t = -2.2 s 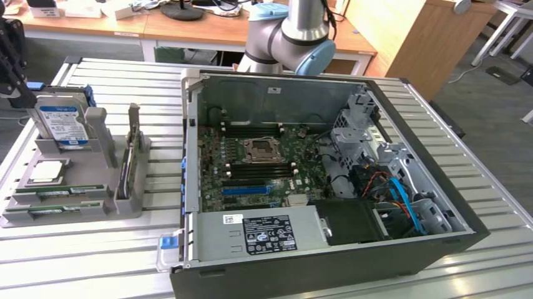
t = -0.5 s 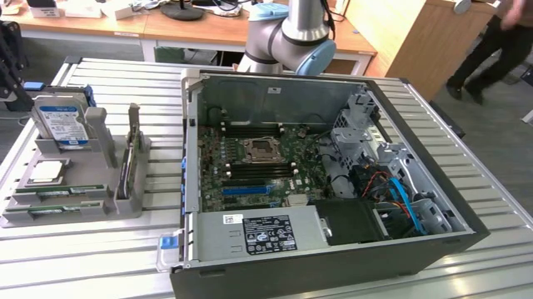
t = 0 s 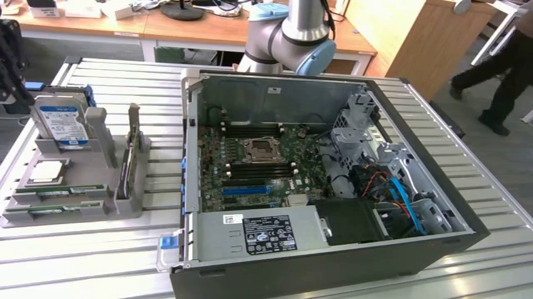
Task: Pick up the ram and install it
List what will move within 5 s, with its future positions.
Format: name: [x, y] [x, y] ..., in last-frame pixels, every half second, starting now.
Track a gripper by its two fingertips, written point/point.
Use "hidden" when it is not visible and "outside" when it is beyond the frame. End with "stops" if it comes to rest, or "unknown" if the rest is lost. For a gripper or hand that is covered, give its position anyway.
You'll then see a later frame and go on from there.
robot gripper: [17, 112]/[27, 100] [16, 114]/[28, 101] [18, 118]/[30, 103] [21, 123]/[33, 108] [24, 128]/[35, 113] [25, 129]/[36, 114] [25, 130]/[36, 115] [22, 131]/[33, 116] [19, 131]/[31, 116] [16, 132]/[28, 117] [13, 133]/[26, 118]

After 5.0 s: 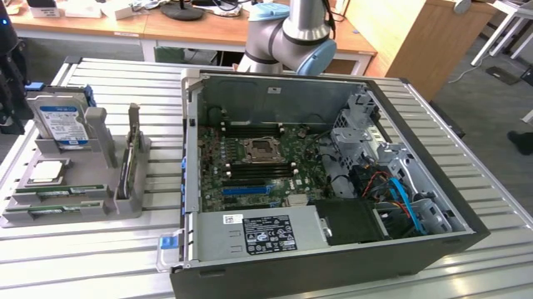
robot gripper: [13, 133]/[26, 118] [16, 133]/[28, 118] [21, 133]/[32, 118] [25, 133]/[36, 118] [27, 135]/[37, 120] [27, 137]/[37, 122] [28, 141]/[39, 126] [30, 145]/[41, 130] [32, 147]/[42, 132] [33, 150]/[43, 135] [34, 151]/[44, 137]

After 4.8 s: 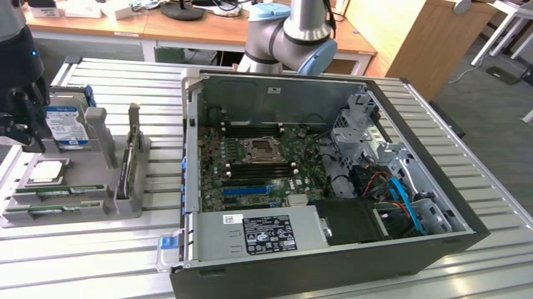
robot gripper: [34, 151]/[44, 136] [35, 152]/[45, 137] [37, 156]/[47, 140] [40, 159]/[49, 145] [41, 162]/[51, 147] [43, 164]/[52, 149] [44, 166]/[53, 151] stops

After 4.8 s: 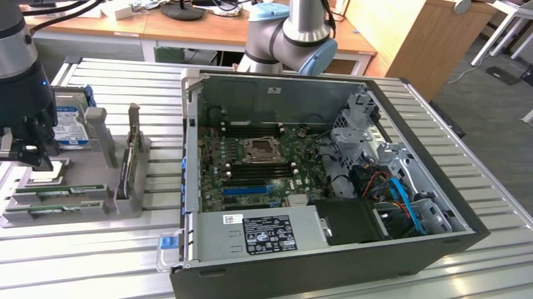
robot gripper: [42, 169]/[52, 154] [43, 171]/[52, 156] [44, 171]/[53, 156] [44, 172]/[53, 156] [46, 174]/[54, 158] [47, 176]/[56, 160] stops

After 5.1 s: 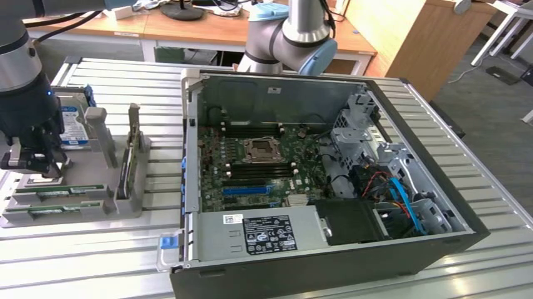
robot gripper: [51, 177]/[59, 161] [51, 177]/[59, 161] [52, 178]/[60, 162] [51, 179]/[60, 163] [50, 183]/[59, 167] [49, 186]/[57, 170] [48, 188]/[57, 172] [49, 190]/[57, 174] [50, 192]/[58, 176] stops

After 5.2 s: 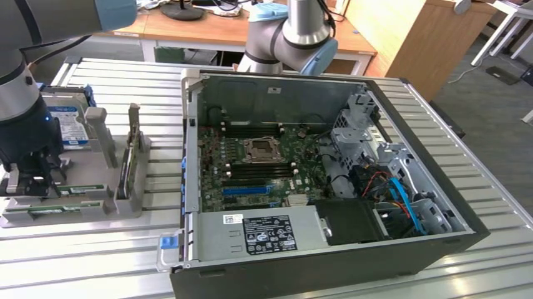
robot gripper: [50, 197]/[58, 181] [53, 199]/[60, 184] [54, 202]/[62, 186] [55, 203]/[62, 187] [55, 204]/[63, 189] [57, 206]/[64, 190] [59, 208]/[66, 192] [62, 210]/[68, 194] stops

